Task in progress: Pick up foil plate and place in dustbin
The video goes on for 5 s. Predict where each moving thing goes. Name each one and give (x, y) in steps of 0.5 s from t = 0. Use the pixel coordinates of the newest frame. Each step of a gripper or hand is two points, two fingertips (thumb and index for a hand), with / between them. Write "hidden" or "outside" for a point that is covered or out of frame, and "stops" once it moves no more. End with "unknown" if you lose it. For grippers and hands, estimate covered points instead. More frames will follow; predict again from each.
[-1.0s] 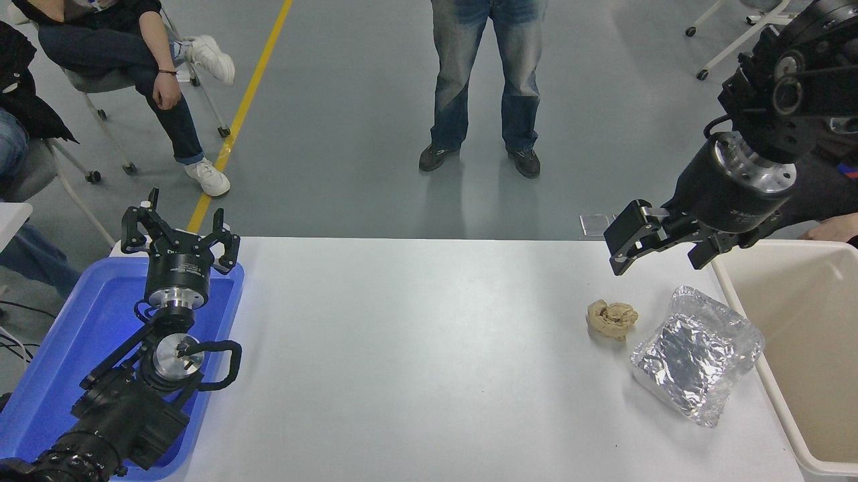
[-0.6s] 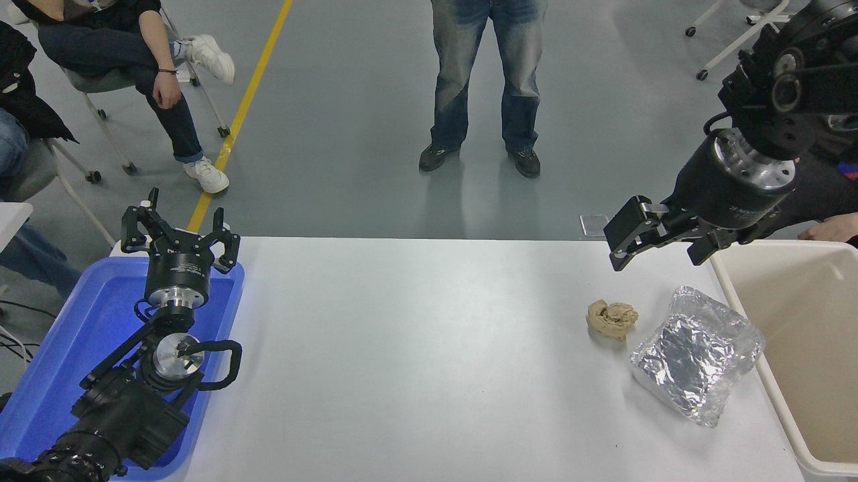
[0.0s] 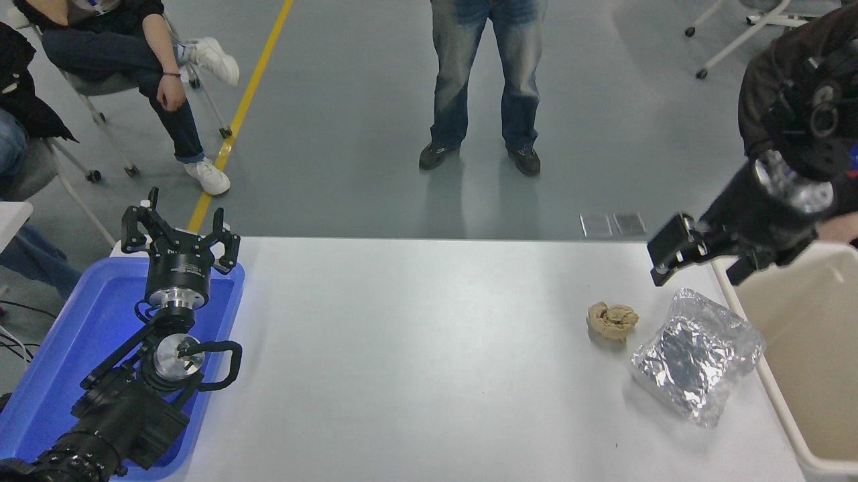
silver foil plate: (697, 355) (697, 355) (697, 355) (697, 355) (699, 357) (715, 359) (768, 296) (806, 236) (828, 231) (855, 260) (857, 315)
robot's right gripper: (654, 276)/(724, 274) (724, 319)/(792, 326) (739, 348)/(804, 359) (724, 369)/(777, 382) (740, 381)/(740, 381) (747, 368)/(747, 368) (808, 296)/(808, 296) outside outside outside outside

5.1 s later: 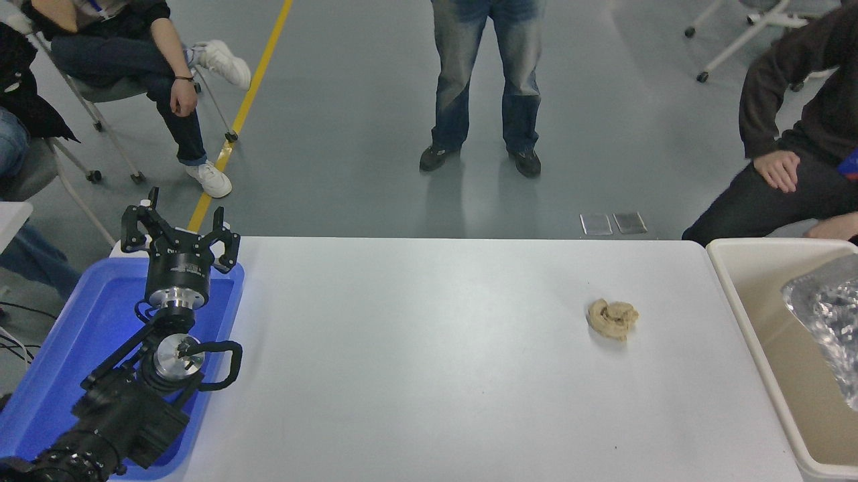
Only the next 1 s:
silver foil plate: (857, 328) (821, 355) hidden
human hand on the left: (172, 107)/(180, 116) (160, 103)/(168, 112) (154, 100)/(162, 109)
robot's right gripper: outside (848, 337)/outside (819, 324)/outside

